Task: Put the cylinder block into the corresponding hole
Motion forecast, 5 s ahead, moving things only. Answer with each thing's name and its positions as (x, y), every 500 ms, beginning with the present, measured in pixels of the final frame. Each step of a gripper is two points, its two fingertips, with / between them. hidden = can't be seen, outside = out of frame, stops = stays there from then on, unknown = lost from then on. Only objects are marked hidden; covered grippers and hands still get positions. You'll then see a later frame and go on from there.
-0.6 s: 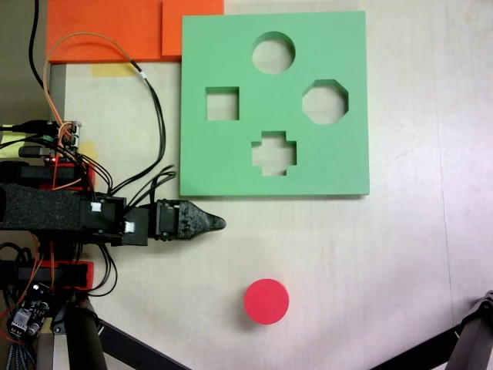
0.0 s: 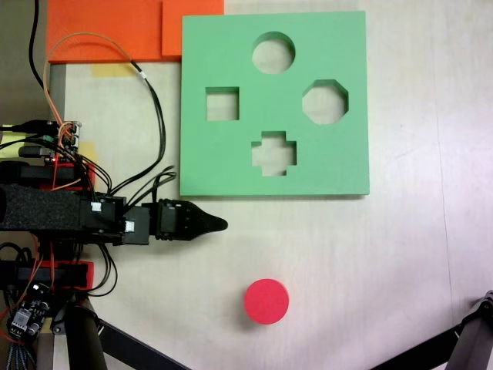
red cylinder block: (267, 301) (267, 301) (267, 301) (267, 304) (268, 306) (269, 303) (268, 284) (272, 164) (275, 88) (275, 68) (274, 47)
black robot gripper: (226, 225)/(227, 225) (236, 229)/(225, 258) (246, 233)/(223, 291) (268, 261)/(239, 315) (287, 284)/(255, 334) (294, 286)/(265, 335) (291, 267)/(268, 316) (282, 141)/(289, 194) (275, 64)/(300, 114) (274, 45)/(300, 91) (272, 27)/(300, 68)

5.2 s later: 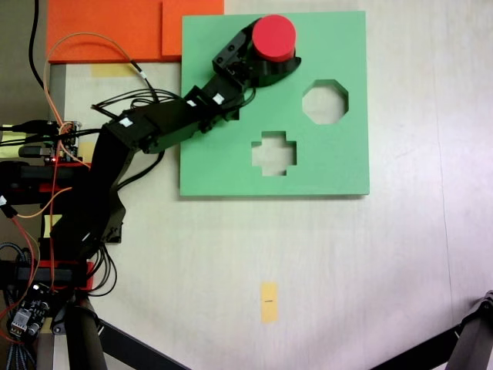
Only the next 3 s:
black robot gripper: (271, 19)/(300, 59) (267, 22)/(298, 65) (263, 25)/(296, 70) (259, 29)/(294, 76) (253, 52)/(283, 93) (239, 140)/(255, 161) (224, 229)/(226, 229)

